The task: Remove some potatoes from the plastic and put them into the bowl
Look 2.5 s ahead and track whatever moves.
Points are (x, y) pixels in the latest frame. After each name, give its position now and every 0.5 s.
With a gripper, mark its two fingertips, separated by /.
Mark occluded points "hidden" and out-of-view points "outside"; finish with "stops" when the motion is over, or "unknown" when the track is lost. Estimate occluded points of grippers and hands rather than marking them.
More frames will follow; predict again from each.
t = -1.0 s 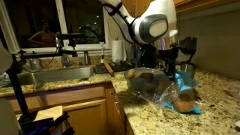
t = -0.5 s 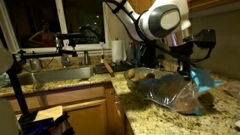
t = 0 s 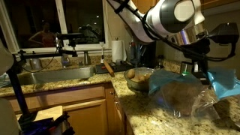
gripper: (206, 83)/(206, 83) (207, 82)/(205, 87) (188, 73)/(182, 81) (181, 68)/(172, 76) (178, 68)/(163, 73) (171, 66)/(154, 69)

